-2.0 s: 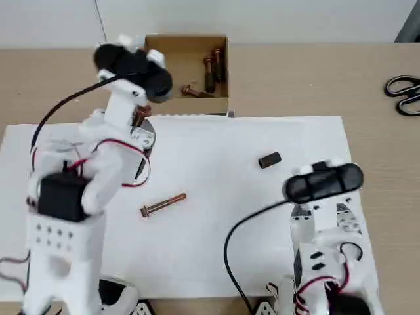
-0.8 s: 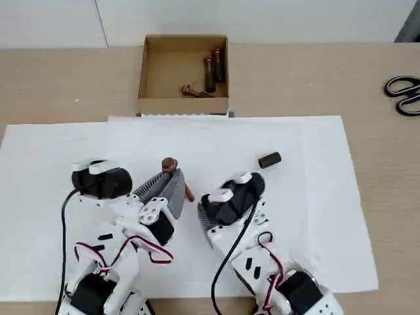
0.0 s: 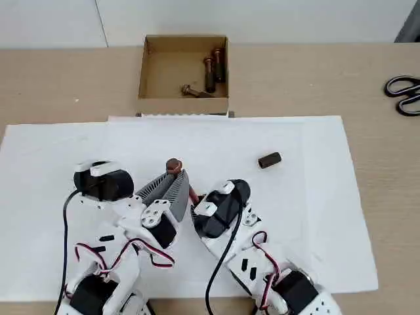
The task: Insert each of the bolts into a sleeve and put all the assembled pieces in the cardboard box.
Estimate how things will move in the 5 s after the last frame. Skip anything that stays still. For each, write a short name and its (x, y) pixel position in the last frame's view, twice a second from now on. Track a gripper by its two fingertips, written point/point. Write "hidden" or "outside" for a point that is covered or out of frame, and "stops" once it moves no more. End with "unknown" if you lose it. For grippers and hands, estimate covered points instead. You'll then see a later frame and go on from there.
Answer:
copper flange bolt: (184, 182) (184, 182) (191, 198) (194, 204) (198, 207) (209, 203) (234, 185) (268, 162) (266, 93) hidden hidden
dark cylindrical sleeve: (203, 200) (202, 202) hidden (196, 209) (198, 210) hidden hidden hidden hidden hidden hidden
left gripper: (169, 173)/(184, 170) (169, 173)/(185, 171) (179, 190)/(194, 189) (184, 194)/(198, 198) (181, 194)/(201, 208) (172, 189)/(195, 201) (151, 185)/(170, 191) (124, 183)/(137, 187) (118, 183)/(131, 186) stops
right gripper: (193, 207)/(207, 196) (191, 207)/(205, 196) (189, 207)/(201, 193) (189, 207)/(201, 193) (191, 209)/(204, 197) (201, 206)/(214, 196) (226, 189)/(239, 181) (257, 164)/(272, 160) (256, 100)/(270, 96) (213, 70)/(225, 65) (196, 73)/(207, 67)

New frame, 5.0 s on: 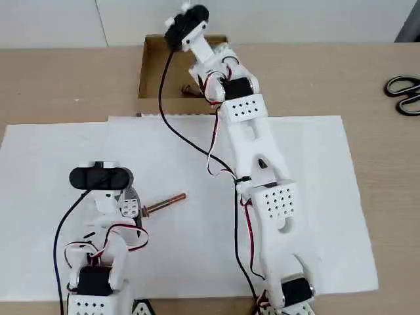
dark cylindrical sleeve: (270, 160) (270, 160) (270, 160) (270, 160) (270, 160) (270, 160) (270, 160) (269, 157) (267, 154) (272, 154) (275, 152)
left gripper: (118, 183)/(131, 186) (118, 183)/(131, 186) (118, 183)/(131, 186) (118, 183)/(131, 186) (118, 183)/(131, 186) (117, 183)/(129, 186) (112, 183)/(124, 185) (108, 182)/(120, 185) stops
right gripper: (196, 73)/(207, 67) (196, 79)/(221, 54) (215, 89)/(242, 68) (227, 107)/(254, 91) (239, 125)/(265, 114) (249, 142)/(275, 134) (254, 154)/(280, 147) (255, 157)/(280, 152) (257, 152)/(278, 150) (261, 151)/(281, 153) (267, 147)/(281, 155)

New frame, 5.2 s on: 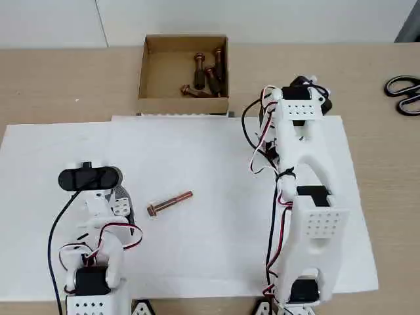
dark cylindrical sleeve: (276, 152) (275, 141) (274, 133) hidden hidden hidden hidden hidden hidden hidden hidden
left gripper: (108, 182)/(120, 185) (108, 182)/(120, 185) (108, 182)/(120, 185) (106, 182)/(118, 185) (101, 183)/(114, 186) (96, 167)/(109, 172) (122, 179)/(133, 192) (148, 191)/(159, 205) (156, 194)/(164, 209) (158, 197)/(164, 209) (159, 200)/(165, 209)
right gripper: (270, 145)/(282, 156) (268, 135)/(280, 146) (268, 129)/(280, 139) (273, 148)/(287, 155) (281, 191)/(296, 197) (294, 197)/(309, 204) (301, 199)/(314, 207) (298, 205)/(312, 213) stops

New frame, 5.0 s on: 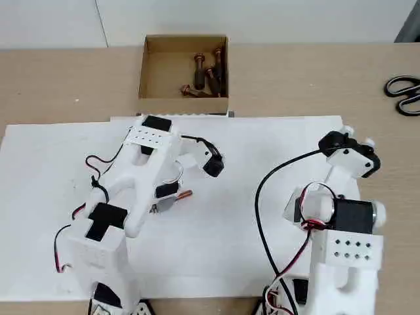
copper flange bolt: (169, 201) (162, 168) (149, 169) (143, 176) (137, 179) (130, 180) (124, 180) stops
left gripper: (159, 200)/(165, 209) (153, 171)/(163, 177) (145, 178)/(158, 175) (145, 189)/(157, 178) (140, 191)/(152, 175) (132, 189)/(147, 166) (123, 186)/(140, 157) (102, 169)/(129, 149) (95, 161)/(126, 171) (102, 151)/(118, 178) (113, 151)/(117, 184)

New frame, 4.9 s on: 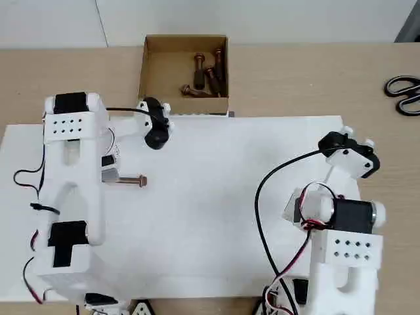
copper flange bolt: (124, 180) (124, 180) (125, 177) (124, 168) (122, 158) (119, 137) (117, 120) (128, 147) (152, 170) (164, 180) (178, 181)
dark cylindrical sleeve: hidden hidden hidden hidden hidden hidden (307, 169) (309, 186) hidden hidden hidden
left gripper: (108, 148)/(113, 182) (125, 159)/(129, 190) (136, 172)/(136, 183) (134, 163)/(135, 174) (133, 153)/(134, 164) (126, 130)/(131, 140) (116, 111)/(129, 118) (119, 139)/(135, 139) (135, 156)/(152, 150) (148, 167)/(165, 162) (163, 169)/(181, 165)
right gripper: (298, 205)/(312, 213) (298, 205)/(312, 213) (298, 205)/(312, 213) (298, 205)/(312, 213) (298, 205)/(312, 213) (298, 190)/(313, 196) (297, 172)/(315, 175) (288, 184)/(307, 182) (245, 201)/(261, 192) (215, 211)/(230, 200) (198, 215)/(213, 203)

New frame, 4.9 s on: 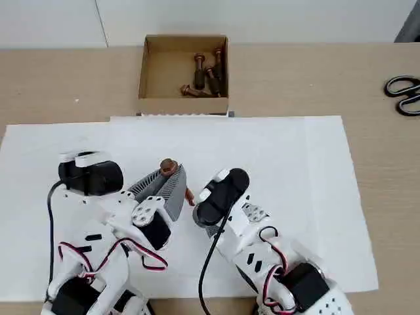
copper flange bolt: (178, 181) (179, 182) (179, 183) (178, 182) (184, 189) (184, 192) (185, 191) (193, 191) (204, 185) (225, 172) (266, 148)
left gripper: (163, 169)/(181, 165) (163, 169)/(182, 165) (163, 169)/(182, 165) (161, 167)/(180, 163) (169, 174)/(188, 171) (169, 177)/(189, 174) (168, 175)/(191, 174) (171, 171)/(199, 177) (153, 166)/(176, 171) (124, 164)/(138, 165) (116, 179)/(128, 182)
right gripper: (199, 215)/(214, 203) (194, 215)/(209, 203) (190, 214)/(204, 201) (191, 212)/(205, 199) (186, 206)/(199, 192) (183, 199)/(196, 184) (184, 194)/(196, 178) (188, 188)/(200, 173) (198, 183)/(210, 168) (218, 173)/(231, 160) (256, 154)/(272, 146)

